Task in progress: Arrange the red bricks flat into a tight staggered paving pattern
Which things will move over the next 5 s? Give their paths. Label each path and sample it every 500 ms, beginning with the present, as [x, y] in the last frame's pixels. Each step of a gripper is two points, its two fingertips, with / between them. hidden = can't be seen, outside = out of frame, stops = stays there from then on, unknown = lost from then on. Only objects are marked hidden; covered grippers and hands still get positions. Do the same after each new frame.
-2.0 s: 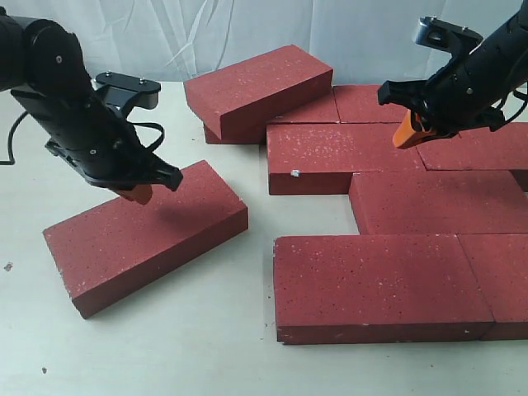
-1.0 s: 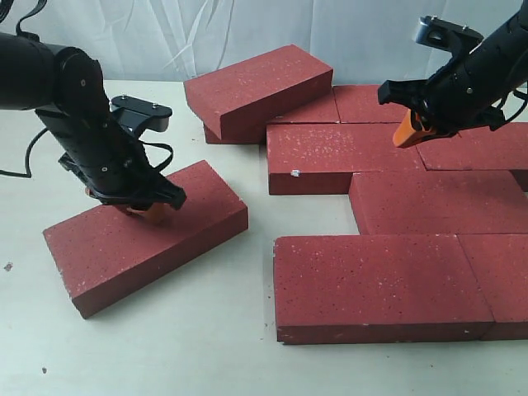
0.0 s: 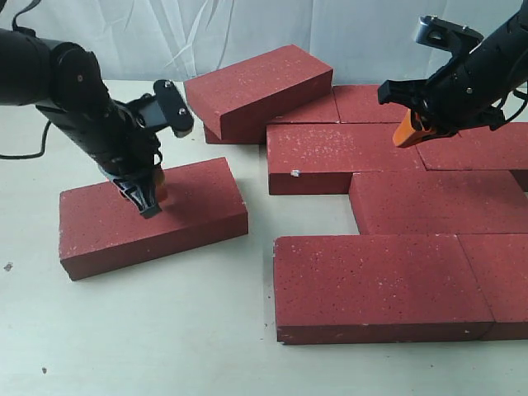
red brick: [153, 215] [153, 215] [151, 214] [145, 214] [138, 213] [138, 213] [138, 213] [138, 213] [153, 213] [164, 214] [171, 216]
robot's left gripper: [153, 172]/[165, 199] [142, 169]/[171, 180] [145, 196]/[169, 211] [150, 187]/[166, 209] [140, 161]/[156, 185] [124, 149]/[125, 149] [55, 138]/[55, 138] [50, 177]/[51, 177] [71, 195]/[71, 195] [101, 185]/[101, 186] [107, 189]/[108, 189]

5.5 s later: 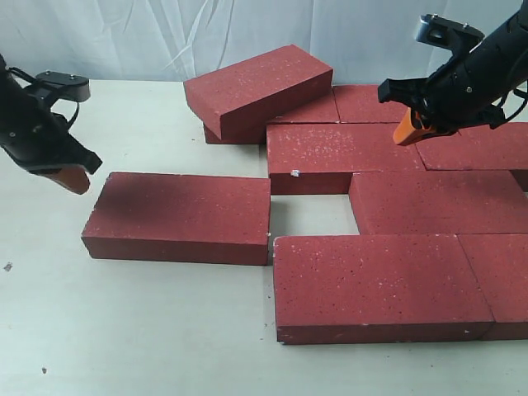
robot's left gripper: [85, 190]/[86, 190] [150, 214]/[151, 214] [230, 241]/[230, 242] [247, 261]/[247, 262] [167, 175]/[168, 175] [91, 177]/[92, 177] [108, 209]/[108, 209] [111, 208]/[111, 208] [93, 193]/[94, 193] [168, 187]/[169, 188] [245, 246]/[245, 246]

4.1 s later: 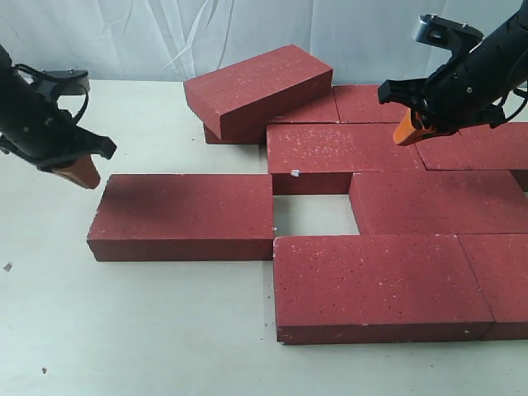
red brick: [182, 217] [182, 216] [182, 216] [182, 215] [182, 215] [182, 215] [184, 215] [186, 215] [187, 215] [196, 215] [211, 217]
robot's left gripper: [97, 184]/[98, 184] [187, 196]/[188, 196] [245, 250]/[245, 250] [245, 253]/[245, 254] [216, 192]/[216, 192] [89, 167]/[90, 167] [99, 205]/[99, 205] [108, 208]/[108, 208] [100, 210]/[101, 210] [120, 213]/[121, 213] [123, 219]/[124, 219]

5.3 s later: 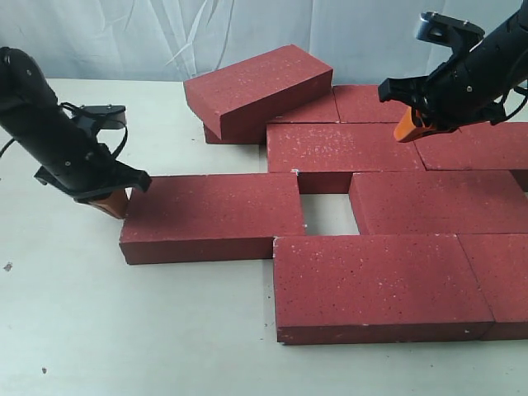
red brick: [213, 217] [246, 215] [248, 215] [265, 215] [276, 215] stops
robot's left gripper: [129, 216]/[129, 216] [161, 210]/[161, 210] [139, 214]/[139, 214] [182, 227]/[183, 227] [191, 226]/[192, 226] [155, 195]/[156, 195] [161, 157]/[162, 157] [168, 104]/[168, 104] [179, 91]/[180, 91] [181, 89]/[182, 88] [198, 100]/[198, 100]
robot's right gripper: [398, 137]/[398, 137] [398, 137]/[398, 137] [398, 137]/[398, 137] [398, 137]/[398, 137] [398, 137]/[398, 137] [399, 123]/[399, 123] [383, 73]/[383, 73] [367, 54]/[367, 54] [359, 58]/[359, 58] [344, 52]/[344, 52] [337, 65]/[337, 65]

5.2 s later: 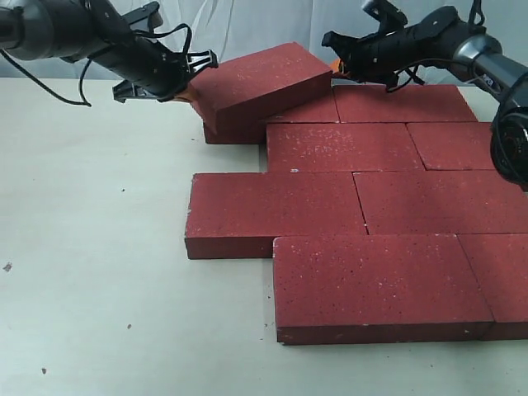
red brick: [259, 87] [238, 69] [193, 78] [150, 109] [116, 121] [109, 143] [116, 152] [117, 152] stops
robot's left gripper: [198, 96]/[198, 96] [169, 90]/[170, 90] [111, 86]/[111, 86] [71, 115]/[71, 115] [43, 110]/[44, 110] [40, 129]/[40, 129] [42, 134]/[42, 134] [33, 140]/[34, 140] [50, 149]/[50, 149] [48, 151]/[48, 151] [47, 153]/[47, 153]
robot's right gripper: [327, 73]/[327, 73] [314, 38]/[314, 38] [269, 56]/[269, 56] [230, 91]/[230, 91] [198, 122]/[198, 122] [189, 147]/[189, 147] [196, 153]/[196, 153] [205, 124]/[205, 124] [218, 115]/[218, 115] [214, 136]/[214, 136] [196, 158]/[196, 158]

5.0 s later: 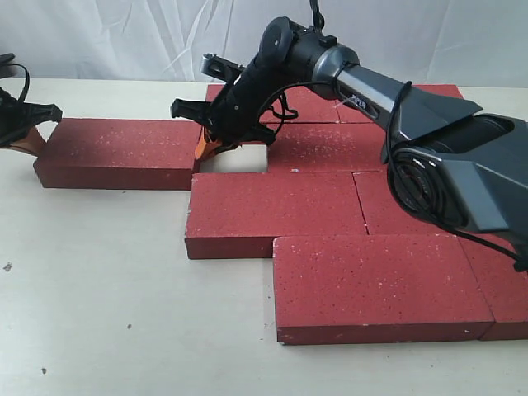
red brick: [120, 153] [125, 154] [130, 155] [140, 155] [157, 155] [183, 155] [189, 156] stops
robot's left gripper: [47, 153]/[47, 153] [47, 152]/[47, 152] [54, 154]/[54, 154] [50, 155]/[50, 155] [85, 154]/[86, 154] [109, 152]/[109, 152] [119, 153]/[119, 153] [118, 157]/[118, 157] [118, 162]/[118, 162] [116, 160]/[116, 160] [115, 156]/[115, 156]
robot's right gripper: [196, 158]/[196, 158] [195, 162]/[195, 162] [211, 157]/[211, 157] [253, 123]/[253, 123] [255, 114]/[255, 114] stops

